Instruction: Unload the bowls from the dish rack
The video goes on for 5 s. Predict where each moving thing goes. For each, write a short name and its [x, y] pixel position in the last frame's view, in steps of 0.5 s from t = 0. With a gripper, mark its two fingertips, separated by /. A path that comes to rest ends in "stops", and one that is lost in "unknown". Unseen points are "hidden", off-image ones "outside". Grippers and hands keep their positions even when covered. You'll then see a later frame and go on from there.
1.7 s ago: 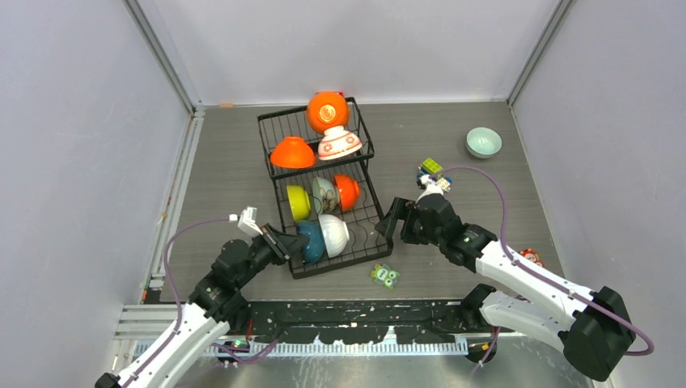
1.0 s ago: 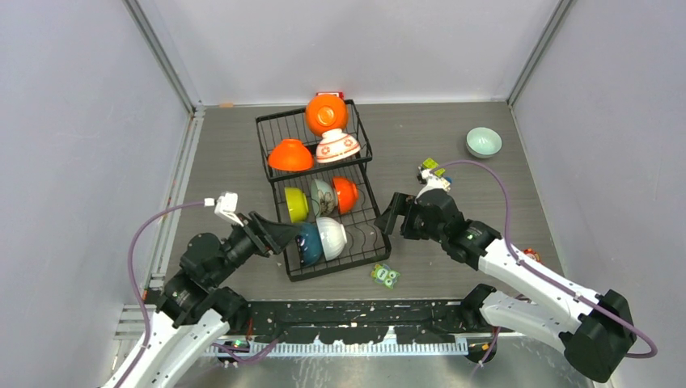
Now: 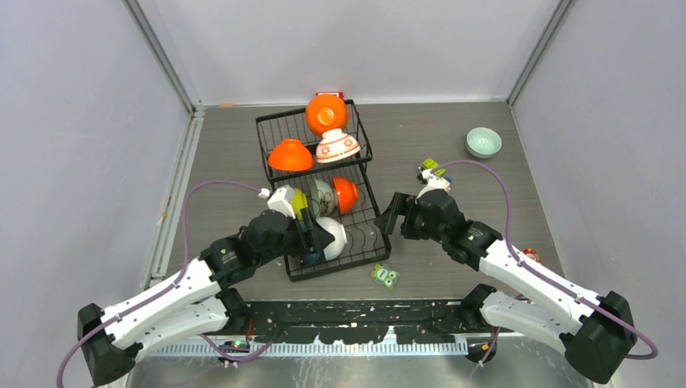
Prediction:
white bowl: [331, 238] [331, 238] [331, 238] [331, 238] [333, 237] [334, 236] [334, 236] [333, 235] [332, 235] [333, 233] [339, 224]
robot's left gripper: [316, 239]/[332, 236] [318, 235]/[334, 231] [317, 239]/[331, 234] [324, 239]/[330, 237] [329, 235]/[332, 234] [331, 233]/[333, 233] [328, 236]/[330, 235] [331, 236]/[332, 236] [333, 232]/[334, 232] [333, 230]/[334, 230] [338, 224]/[339, 224]

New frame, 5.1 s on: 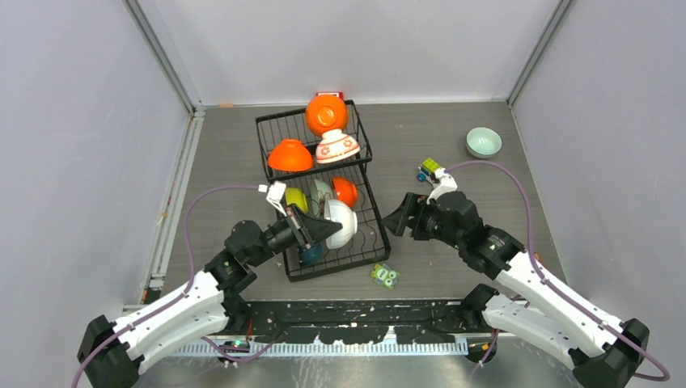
white bowl: [340, 223] [342, 208] [345, 239] [349, 259] [348, 262] [348, 263] [351, 255] [372, 240] [388, 229] [379, 231] [374, 232]
robot's left gripper: [340, 223]/[340, 223] [345, 220]/[346, 221] [345, 272]/[345, 274] [340, 283]/[339, 285] [339, 288]/[338, 290] [339, 290]/[338, 292] [344, 262]/[337, 299] [333, 228]/[352, 268] [330, 225]/[367, 229] [328, 225]/[364, 224] [331, 229]/[357, 227]
robot's right gripper: [384, 221]/[406, 222] [401, 199]/[426, 196] [387, 196]/[413, 191] [366, 238]/[390, 227] [363, 250]/[380, 238] [361, 253]/[371, 246] [366, 250]/[367, 249] [402, 226]/[404, 225] [412, 225]/[414, 225] [397, 229]/[399, 229] [393, 231]/[395, 231]

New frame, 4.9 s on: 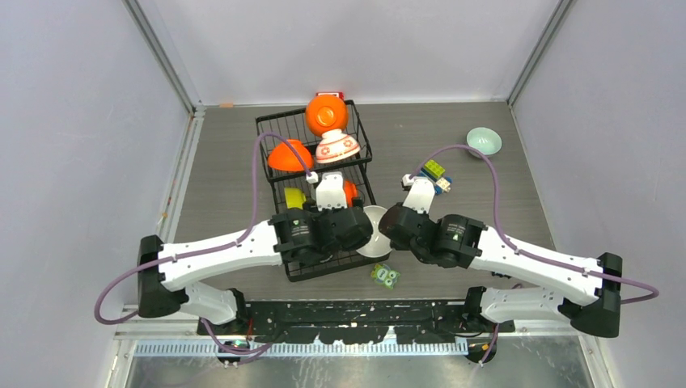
white bowl: [374, 232] [373, 233] [371, 234] [369, 235] [369, 238] [369, 239] [370, 240] [373, 241] [398, 218] [472, 174] [489, 177]
robot's left gripper: [329, 228]/[360, 226] [343, 226]/[353, 225] [348, 231]/[349, 231] [345, 237]/[346, 237] [343, 239]/[345, 239] [342, 239]/[344, 239] [342, 240]/[344, 239] [336, 240]/[360, 236] [328, 233]/[362, 229] [285, 243]/[313, 243] [263, 243]/[288, 242]
robot's right gripper: [393, 231]/[395, 231] [395, 231]/[397, 231] [389, 230]/[401, 230] [386, 227]/[403, 227] [387, 227]/[393, 227] [385, 227]/[393, 227] [384, 231]/[391, 230] [395, 237]/[396, 236] [426, 217]/[427, 217] [500, 185]/[501, 186] [503, 194]/[504, 194]

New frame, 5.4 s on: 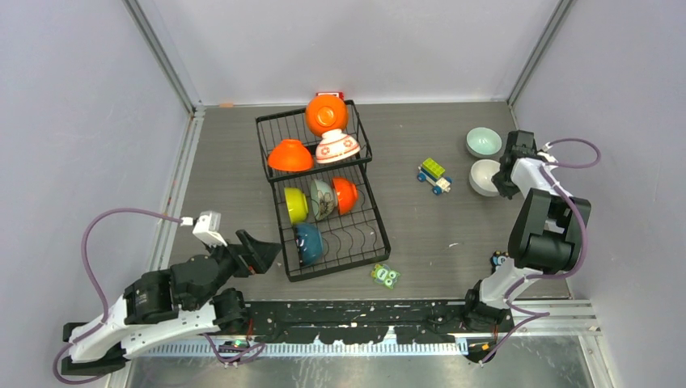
blue bowl with tan interior: [309, 243] [309, 243] [309, 243] [309, 243] [309, 243] [309, 243] [309, 243] [309, 243] [309, 243] [318, 243] [327, 242]
robot's left gripper: [255, 246]/[280, 244] [258, 248]/[284, 245] [261, 250]/[286, 247] [259, 243]/[289, 243] [275, 244]/[305, 246] [283, 247]/[311, 246] [284, 246]/[306, 241] [302, 245]/[316, 241] [307, 248]/[316, 246] [305, 250]/[320, 246] [309, 245]/[324, 241]
robot's right gripper: [503, 193]/[503, 194] [503, 190]/[505, 193] [500, 186]/[508, 197] [470, 130]/[493, 153] [407, 197]/[429, 206] [381, 218]/[397, 225] [376, 222]/[391, 230] [377, 225]/[394, 231] [377, 236]/[393, 238] [389, 233]/[396, 234] [400, 227]/[406, 227]

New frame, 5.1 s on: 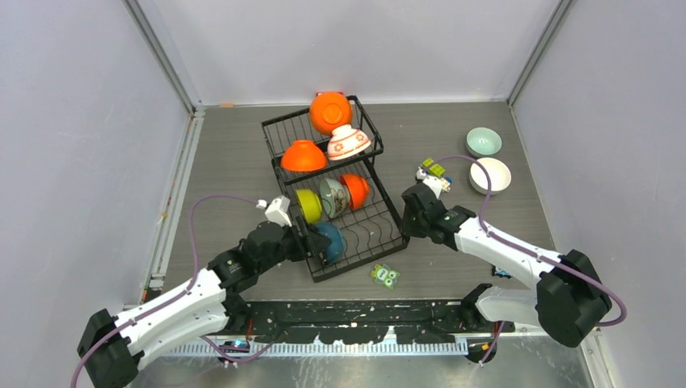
robot's left gripper: [315, 242]/[328, 239] [326, 236]/[334, 233] [326, 237]/[330, 236] [330, 239]/[331, 238] [325, 242]/[326, 242] [322, 242]/[323, 242] [327, 240]/[329, 240] [326, 242]/[327, 242] [329, 234]/[330, 235] [332, 230]/[333, 230] [324, 241]/[325, 243]
robot's right gripper: [403, 226]/[409, 227] [405, 227]/[412, 228] [405, 227]/[411, 228] [404, 229]/[411, 230] [404, 231]/[412, 232] [400, 231]/[411, 233] [396, 231]/[407, 233] [395, 231]/[406, 232] [395, 231]/[407, 233] [394, 217]/[414, 219] [398, 208]/[421, 208]

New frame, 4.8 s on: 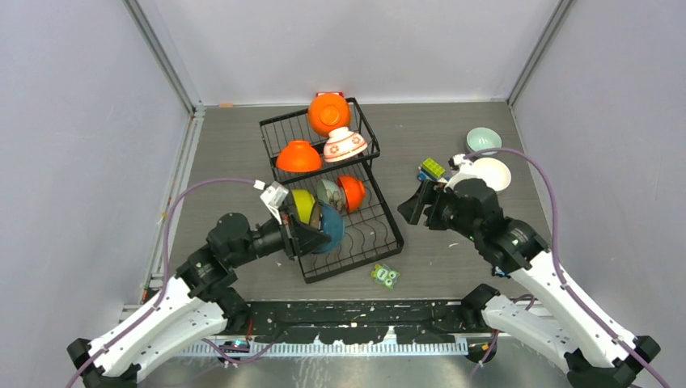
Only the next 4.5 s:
blue bowl with tan interior: [327, 228] [318, 237] [329, 254] [333, 259] [332, 260] [330, 262] [329, 264] [329, 265] [360, 247] [364, 240]
robot's left gripper: [328, 235]/[330, 236] [315, 260]/[316, 262] [326, 286]/[325, 289] [327, 283]/[326, 286] [325, 289]/[324, 292] [325, 291]/[324, 294] [324, 290]/[323, 294] [324, 289]/[323, 293] [313, 236]/[332, 274] [320, 225]/[355, 229]
robot's right gripper: [400, 208]/[424, 210] [387, 208]/[407, 206] [358, 220]/[382, 213] [352, 237]/[369, 228] [350, 239]/[366, 229] [340, 247]/[358, 234] [346, 249]/[357, 241] [349, 249]/[350, 249] [381, 235]/[383, 235] [388, 230]/[389, 229]

